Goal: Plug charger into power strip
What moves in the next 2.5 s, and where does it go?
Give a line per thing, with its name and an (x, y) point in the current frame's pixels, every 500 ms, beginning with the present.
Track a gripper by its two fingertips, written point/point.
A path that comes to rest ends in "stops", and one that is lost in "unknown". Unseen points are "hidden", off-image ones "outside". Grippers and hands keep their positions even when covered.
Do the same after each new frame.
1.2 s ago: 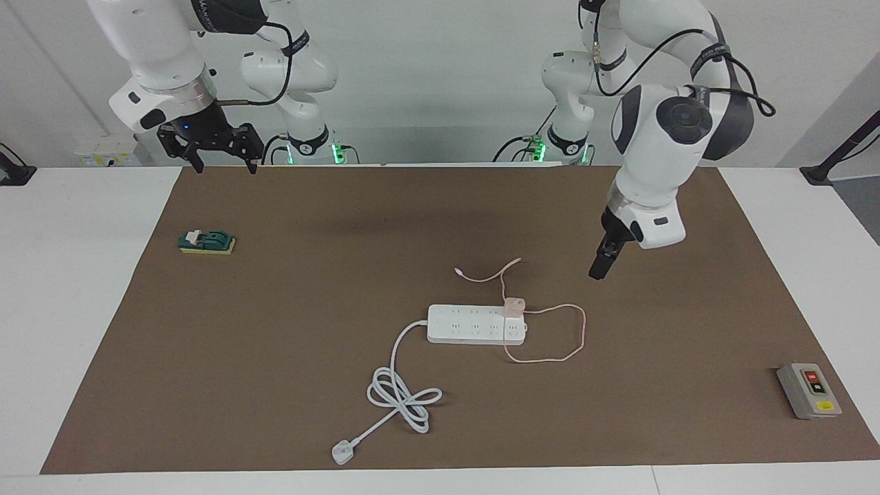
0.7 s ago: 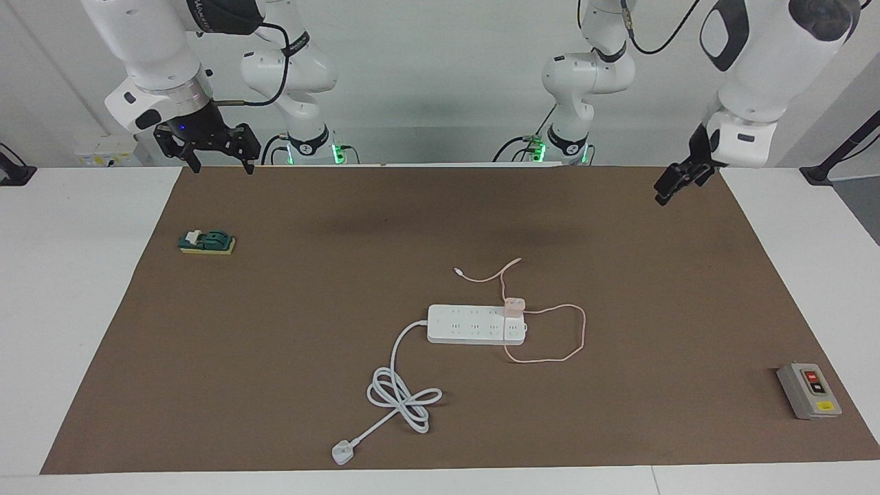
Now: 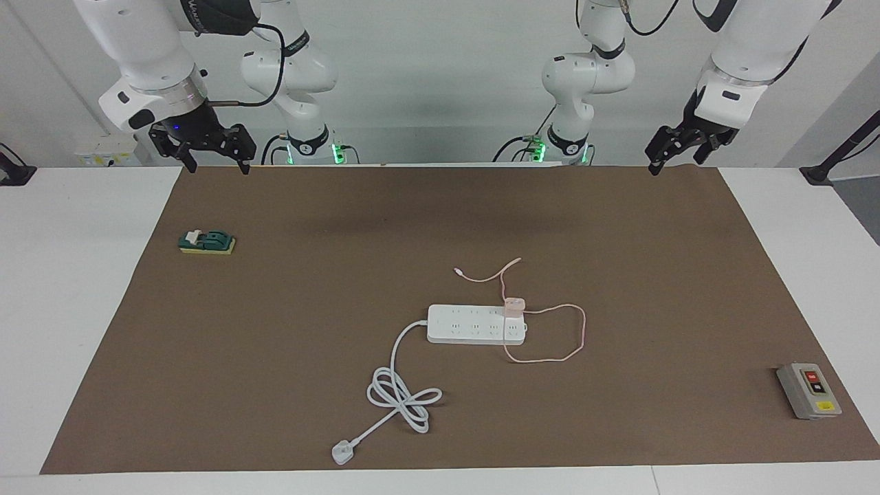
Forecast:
robot's left gripper: (655, 171)/(697, 160) (642, 175)/(685, 169) (635, 190)/(680, 186) (636, 191)/(680, 187) (628, 187)/(672, 184) (624, 186)/(668, 184)

